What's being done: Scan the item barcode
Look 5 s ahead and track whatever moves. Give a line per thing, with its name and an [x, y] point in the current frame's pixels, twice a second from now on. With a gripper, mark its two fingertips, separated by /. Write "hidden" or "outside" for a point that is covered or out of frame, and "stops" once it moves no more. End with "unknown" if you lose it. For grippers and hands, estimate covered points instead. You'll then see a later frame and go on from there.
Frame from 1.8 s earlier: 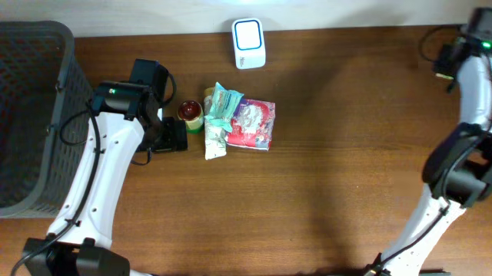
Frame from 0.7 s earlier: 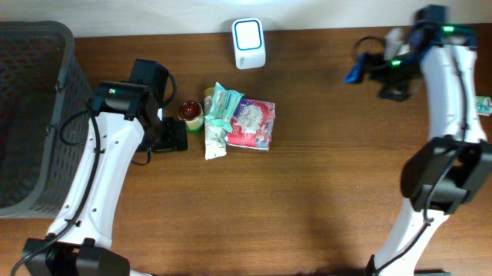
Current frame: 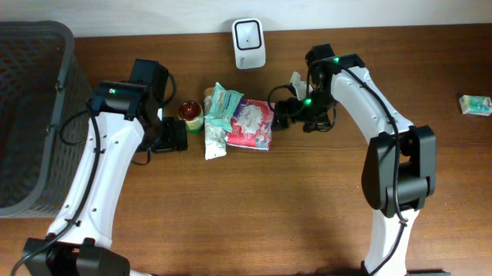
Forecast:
pink and purple pack: [251, 124] [251, 124] [251, 124] [251, 124] [251, 125] [263, 122] [302, 117] [311, 129] [275, 134] stops
teal wipes packet: [224, 107] [224, 107] [224, 107] [224, 107] [224, 107] [229, 109] [240, 114] stops
robot's right gripper: [274, 129]/[302, 130] [246, 126]/[275, 131] [248, 127]/[277, 133] [257, 125]/[283, 133] [251, 124]/[276, 131] [264, 134]/[264, 134] [329, 121]/[329, 121] [316, 128]/[321, 127] [236, 153]/[264, 144] [271, 122]/[303, 120] [250, 134]/[260, 131]

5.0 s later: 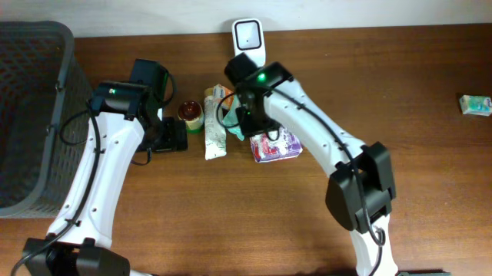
pink and purple pack: [275, 136] [278, 135] [290, 131] [289, 131] [287, 128] [283, 125] [278, 122] [273, 117] [275, 121] [283, 135] [283, 135]
robot's right gripper: [251, 132]/[264, 129] [261, 143]/[261, 143] [252, 137]/[270, 135] [317, 118]/[352, 125] [302, 141]/[317, 151] [317, 148]/[319, 149] [302, 115]/[312, 120] [285, 134]/[304, 140] [282, 132]/[294, 139] [294, 140]/[311, 140] [307, 116]/[339, 118]

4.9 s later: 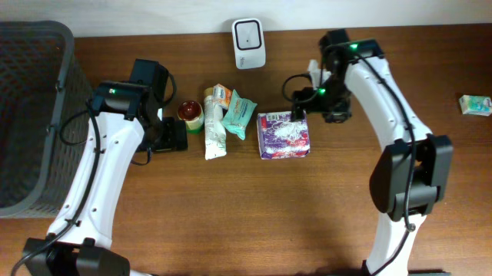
pink and purple pack: [283, 135] [283, 135] [282, 125] [267, 80] [256, 73] [261, 89] [292, 114] [323, 140] [278, 130] [267, 126] [267, 126]
robot's right gripper: [294, 119]/[324, 120] [298, 124]/[324, 128] [296, 138]/[297, 138] [278, 78]/[278, 78] [262, 80]/[262, 80] [265, 82]/[265, 82] [269, 93]/[269, 93] [329, 135]/[343, 134] [259, 129]/[279, 124] [281, 112]/[313, 113] [289, 127]/[307, 135]

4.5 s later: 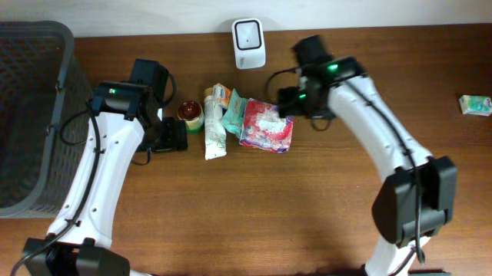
pink and purple pack: [267, 126] [267, 126] [267, 121] [266, 94] [261, 28] [244, 25] [266, 27] [399, 64] [438, 84] [447, 97] [452, 104]
robot's right gripper: [281, 112]/[313, 113] [289, 127]/[307, 135] [274, 133]/[291, 141] [277, 106]/[278, 106] [269, 47]/[270, 47] [252, 38]/[252, 38] [261, 41]/[261, 42] [413, 74]/[413, 75] [449, 90]/[462, 116] [368, 47]/[397, 72] [260, 96]/[294, 100]

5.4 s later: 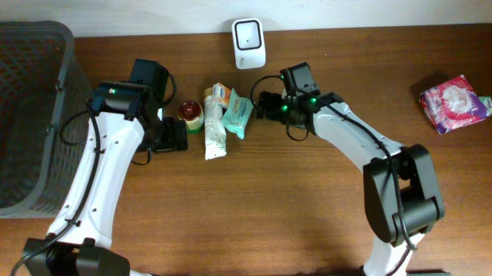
teal wipes packet: [238, 113] [238, 113] [243, 117] [257, 123] [259, 123] hidden [260, 120] [269, 119] [278, 119] [284, 120] [289, 122]
robot's right gripper: [256, 107]/[285, 115] [228, 110]/[254, 111] [244, 126]/[255, 125] [253, 122]/[274, 120] [263, 106]/[281, 104] [242, 127]/[266, 117] [248, 132]/[268, 122] [262, 129]/[269, 126] [267, 128]/[284, 131] [277, 112]/[307, 115] [289, 112]/[290, 112]

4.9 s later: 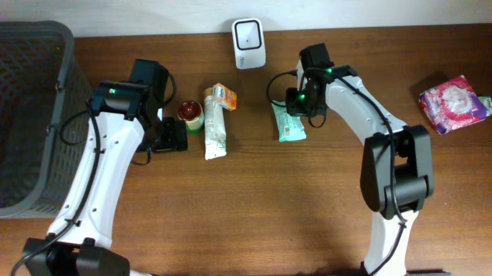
teal wipes packet: [289, 121] [290, 126] [290, 130] [291, 132] [292, 135] [292, 135] [290, 135] [271, 94] [262, 66] [288, 94] [275, 133]
robot's right gripper: [290, 110]/[295, 110] [288, 114]/[288, 114] [288, 131]/[288, 131] [284, 113]/[285, 113] [289, 133]/[289, 133] [302, 114]/[320, 114] [289, 135]/[295, 135] [279, 85]/[279, 85] [259, 57]/[259, 57] [298, 104]/[299, 104] [266, 139]/[280, 134]

